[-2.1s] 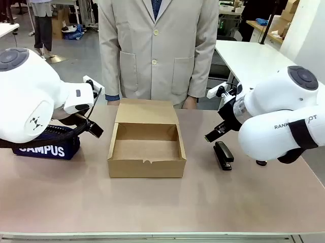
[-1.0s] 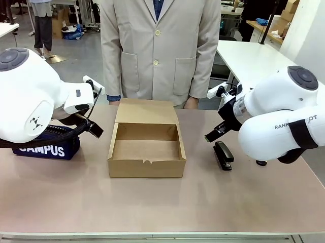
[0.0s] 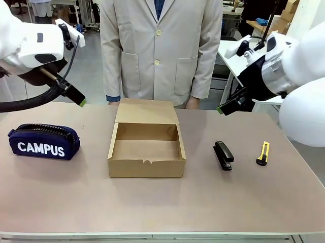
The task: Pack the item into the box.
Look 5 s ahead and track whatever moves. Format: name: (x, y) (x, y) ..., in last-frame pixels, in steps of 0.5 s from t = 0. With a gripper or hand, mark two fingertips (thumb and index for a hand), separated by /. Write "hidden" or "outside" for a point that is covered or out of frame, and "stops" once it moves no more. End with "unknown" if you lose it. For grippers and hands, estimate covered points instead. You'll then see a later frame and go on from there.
hand on the left: (121, 115)/(117, 122) (121, 115)/(117, 122) (121, 115)/(117, 122) (109, 90)/(98, 96) (84, 85)/(69, 97) (75, 92)/(60, 109) (76, 93)/(61, 111) (77, 94)/(62, 112) (77, 95)/(63, 113) (78, 97)/(64, 115) (79, 99)/(65, 116)
robot's left gripper: (81, 101)/(61, 86) (38, 101)/(28, 105) outside outside outside outside outside outside outside (26, 128)/(26, 109) (36, 130)/(44, 112)
robot's right gripper: (237, 96)/(219, 110) (277, 95)/(264, 90) outside outside stops

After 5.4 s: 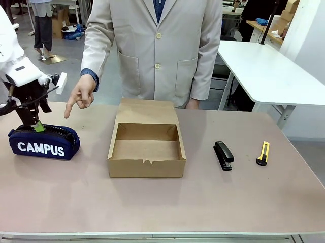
navy CAMPUS pencil case: (44, 142) (45, 142) (45, 142) (45, 142) (44, 142) (41, 143) (36, 145) (47, 134) (50, 134) (88, 129) (136, 122)
hand on the left: (80, 100)/(66, 118) (81, 101)/(67, 118) (81, 101)/(68, 119) (82, 102)/(69, 119) (82, 102)/(69, 119) (82, 102)/(71, 119) (83, 103)/(76, 119) (108, 96)/(105, 103) (110, 110)/(106, 115) (109, 114)/(105, 120) (110, 114)/(106, 120)
hand on the right: (186, 115)/(189, 122) (186, 115)/(189, 122) (185, 115)/(188, 121) (185, 114)/(188, 121) (184, 114)/(187, 121) (182, 114)/(185, 120) (180, 113)/(183, 120) (175, 112)/(178, 118) (174, 109)/(177, 116) stops
robot's left gripper: (39, 130)/(48, 113) (45, 138)/(55, 122) (46, 140)/(56, 125) (40, 140)/(49, 129) (39, 140)/(44, 134) (39, 138)/(41, 136) (35, 140)/(36, 139) (40, 132)/(41, 131) (47, 128)/(48, 126) (71, 121)/(71, 119) (143, 113)/(143, 112)

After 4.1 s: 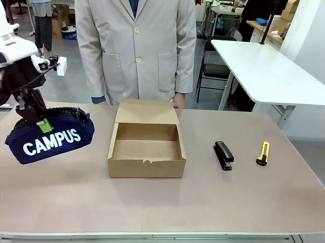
navy CAMPUS pencil case: (50, 135) (98, 128) (145, 121) (146, 127) (148, 133) (148, 140) (149, 144) (149, 147) stops
hand on the left: (109, 113)/(105, 119) (109, 114)/(105, 120) (110, 114)/(106, 120) (115, 114)/(111, 121) (122, 114)/(118, 120) (126, 112)/(121, 119) (127, 112)/(123, 118) (126, 111)/(122, 117) stops
hand on the right: (174, 108)/(177, 115) (175, 108)/(177, 115) (175, 107)/(178, 115) (179, 110)/(182, 117) (184, 112)/(187, 119) (187, 112)/(190, 119) (188, 112)/(191, 119) (186, 111)/(190, 118) (186, 109)/(189, 117) (186, 108)/(188, 116) (183, 109)/(186, 117)
robot's left gripper: (46, 130)/(47, 128) (92, 116)/(92, 114) (144, 116)/(145, 114) (143, 122)/(143, 121) (149, 129)/(148, 127) (147, 138)/(147, 136) (149, 141)/(147, 133) (148, 140)/(146, 127) (148, 133)/(145, 117) (145, 125)/(142, 111) (61, 62)/(59, 69)

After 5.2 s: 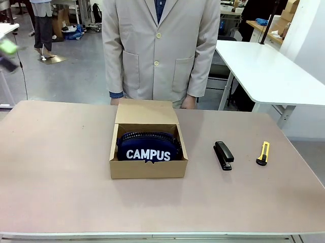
hand on the left: (123, 111)/(119, 118) (120, 114)/(116, 121) (123, 109)/(119, 115) (125, 104)/(121, 111) outside outside outside (140, 116)/(129, 126) (131, 113)/(123, 122) (122, 111)/(117, 118) (119, 111)/(115, 118)
hand on the right: (182, 110)/(185, 117) (182, 112)/(185, 119) (180, 109)/(184, 116) (179, 107)/(183, 113) outside outside outside (158, 114)/(171, 127) (174, 112)/(183, 119) (191, 109)/(196, 111) (191, 108)/(196, 111)
robot's left gripper: (14, 53)/(19, 70) outside outside outside outside outside outside (45, 91)/(49, 110) (75, 99)/(80, 117) (89, 100)/(91, 117) (106, 103)/(105, 117)
robot's right gripper: outside outside outside outside outside outside outside (292, 116)/(289, 90) (243, 131)/(232, 111) (227, 129)/(215, 112) (194, 124)/(183, 109)

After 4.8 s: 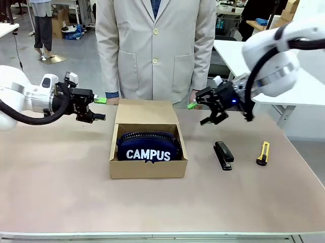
cardboard box with hinged lid: (148, 140) (148, 140) (148, 140) (148, 140) (148, 140) (148, 139) (148, 138) (148, 135) (148, 128) stops
hand on the left: (119, 111)/(115, 117) (119, 111)/(115, 118) (118, 111)/(114, 118) (118, 111)/(113, 118) (116, 111)/(112, 117) (117, 111)/(113, 118) (119, 112)/(115, 119) (120, 113)/(116, 120) (123, 114)/(119, 120) (126, 114)/(122, 120) (129, 113)/(125, 120)
hand on the right: (191, 108)/(196, 111) (192, 108)/(196, 111) (192, 108)/(196, 112) (192, 108)/(197, 112) (192, 108)/(196, 112) (192, 108)/(196, 113) (193, 109)/(197, 114) (195, 110)/(199, 115) (199, 110)/(203, 116) (202, 111)/(205, 116) (205, 111)/(208, 116)
robot's left gripper: (105, 103)/(104, 117) (106, 104)/(105, 118) (116, 105)/(114, 119) (121, 106)/(120, 118) (124, 107)/(124, 116) (125, 108)/(125, 115) (126, 109)/(126, 115) (127, 110)/(127, 115) (126, 104)/(126, 107) stops
robot's right gripper: (202, 124)/(190, 108) (194, 123)/(183, 108) (183, 124)/(177, 109) (169, 125)/(164, 108) (167, 121)/(164, 107) (169, 122)/(166, 111) (170, 123)/(168, 115) (171, 121)/(170, 114) (171, 119)/(170, 114) (171, 118)/(171, 114) (171, 111)/(171, 109)

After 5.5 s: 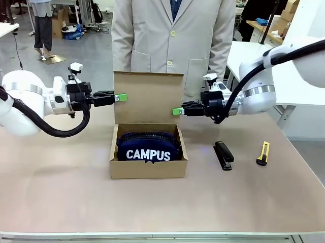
cardboard box with hinged lid: (148, 127) (147, 131) (147, 133) (147, 135) (147, 136) (147, 136) (148, 133) (147, 134) stops
hand on the left: (130, 113)/(126, 120) (128, 113)/(124, 120) (126, 114)/(122, 120) stops
hand on the right: (206, 111)/(209, 117) (203, 112)/(206, 118) (200, 112)/(203, 118) stops
robot's left gripper: (126, 97)/(126, 94) (126, 99)/(125, 95) (125, 100)/(126, 96) (124, 107)/(125, 100) (123, 109)/(125, 102) (123, 109)/(125, 102) (123, 96)/(125, 87) (122, 92)/(125, 83) (124, 110)/(127, 100) (128, 108)/(132, 98) (131, 104)/(135, 93)
robot's right gripper: (171, 110)/(173, 112) (172, 113)/(175, 116) (172, 113)/(175, 118) (173, 106)/(175, 114) (172, 101)/(174, 110) (172, 102)/(174, 111) (172, 80)/(175, 90) (172, 98)/(175, 108) (172, 97)/(175, 107) (170, 98)/(174, 108) (170, 94)/(174, 104)

